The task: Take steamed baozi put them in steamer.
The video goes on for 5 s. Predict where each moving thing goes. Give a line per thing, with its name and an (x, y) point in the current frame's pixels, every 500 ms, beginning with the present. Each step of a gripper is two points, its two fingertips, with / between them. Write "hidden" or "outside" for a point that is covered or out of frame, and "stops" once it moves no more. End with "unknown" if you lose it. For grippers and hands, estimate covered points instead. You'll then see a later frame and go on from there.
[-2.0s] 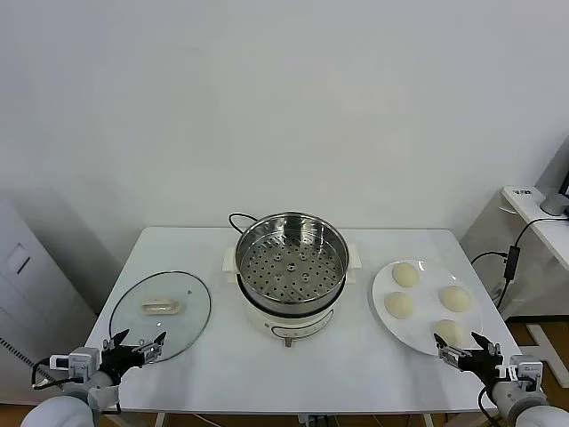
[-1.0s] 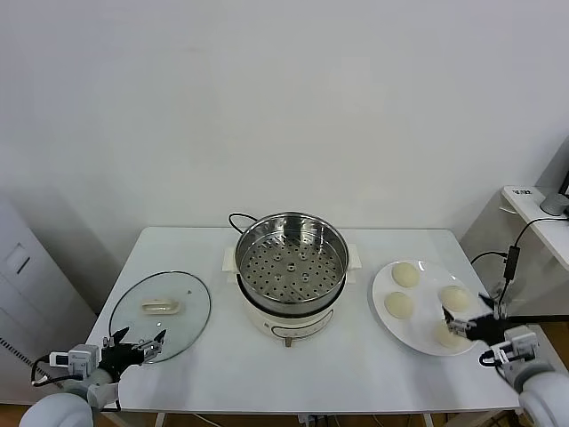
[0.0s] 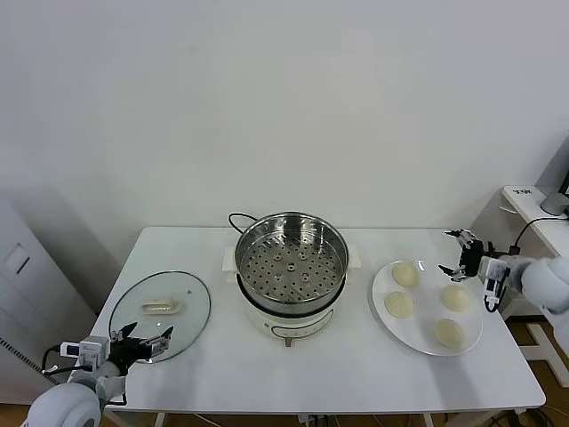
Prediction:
white steamed baozi: (405, 274) (405, 274) (405, 274) (405, 274) (405, 274) (405, 272) (396, 227) (341, 195) (309, 211) (298, 231) (293, 241)
robot's right gripper: (447, 233)/(440, 265) (420, 238)/(425, 268) (410, 251)/(420, 279) (408, 260)/(418, 287) (405, 264)/(411, 284) (407, 263)/(412, 280) (391, 214)/(399, 232) (332, 189)/(347, 203) (300, 209)/(319, 216) (290, 232)/(309, 237) (283, 239)/(307, 244)

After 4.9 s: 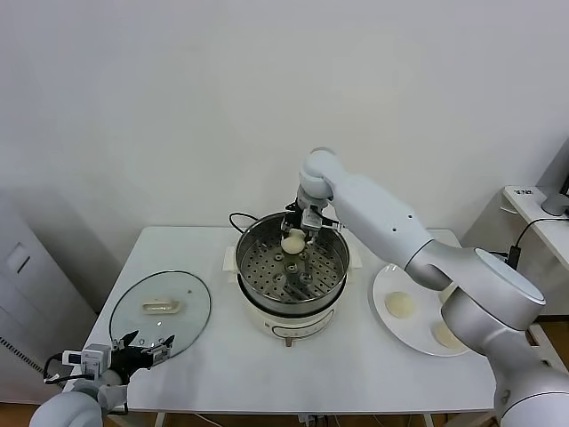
white steamed baozi: (399, 304) (399, 304) (399, 304) (399, 304) (399, 304) (399, 304) (399, 304) (400, 304) (401, 304) (397, 273) (368, 255)
robot's right gripper: (285, 239)/(306, 244) (284, 231)/(314, 239) (319, 213)/(351, 226) (374, 229)/(399, 254) (407, 264)/(424, 294) (405, 281)/(419, 310) (395, 288)/(407, 316) (395, 294)/(404, 315) (399, 298)/(406, 314) (400, 268)/(409, 285) (368, 231)/(375, 249)

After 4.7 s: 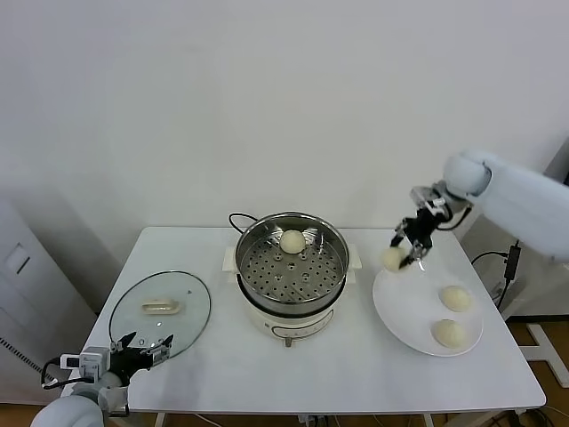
white steamed baozi: (396, 258) (350, 253) (304, 248) (276, 252) (266, 258) (262, 262) stops
robot's right gripper: (391, 250)/(400, 267) (346, 227)/(352, 244) (297, 235)/(299, 252) (276, 246)/(276, 263) (269, 252)/(267, 270) (271, 241)/(270, 271) (331, 223)/(337, 253) (411, 245)/(425, 276) (435, 279)/(453, 310) (443, 303)/(461, 334) (446, 314)/(465, 345)

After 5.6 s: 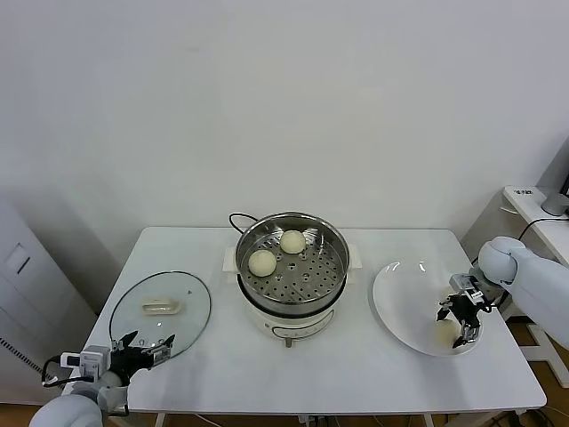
white steamed baozi: (449, 333) (443, 317) (405, 266) (333, 233) (298, 261) (293, 283) (292, 289) stops
robot's right gripper: (441, 324)/(454, 346) (445, 322)/(456, 340) (402, 250)/(414, 267) (318, 225)/(335, 238) (286, 263)/(307, 268) (283, 291)/(304, 293) (277, 290)/(312, 291) (305, 235)/(338, 248) (383, 217)/(409, 242) (439, 246)/(461, 274) (451, 267)/(469, 295)

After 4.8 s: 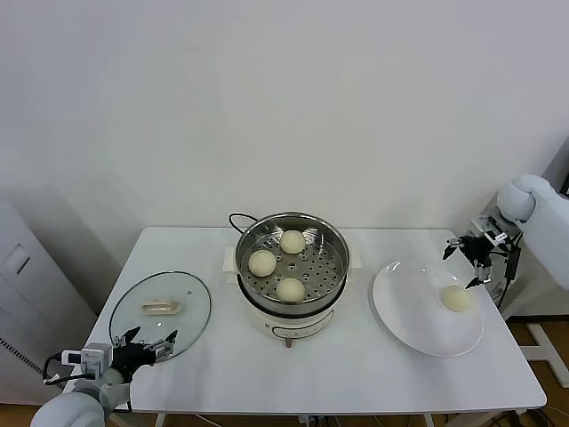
white steamed baozi: (455, 298) (455, 298) (455, 298) (455, 296) (455, 288) (437, 259) (395, 226) (341, 225) (325, 247) (320, 257) (319, 263)
robot's right gripper: (448, 260)/(468, 288) (453, 276)/(470, 304) (454, 282)/(469, 311) (454, 291)/(461, 307) (455, 291)/(462, 305) (439, 254)/(446, 268) (395, 220)/(401, 234) (346, 221)/(350, 236) (327, 243)/(329, 258) (322, 255)/(323, 270) (324, 243)/(324, 273)

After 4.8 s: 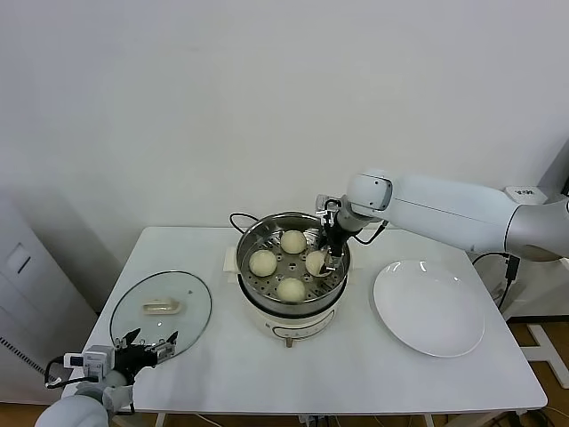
robot's left gripper: (138, 334)/(174, 337) (137, 334)/(172, 335) (132, 325)/(168, 326) (125, 317)/(162, 318) (111, 304)/(146, 319) (129, 292)/(149, 316) (146, 293)/(153, 317) (158, 291)/(160, 313) (158, 285)/(160, 307) (157, 284)/(159, 300) (155, 284)/(156, 287)
robot's right gripper: (323, 249)/(323, 274) (329, 224)/(326, 252) (346, 182)/(331, 206) (387, 167)/(361, 181) (431, 202)/(401, 207) (455, 250)/(424, 249) (457, 266)/(426, 264) (456, 270)/(425, 269) stops

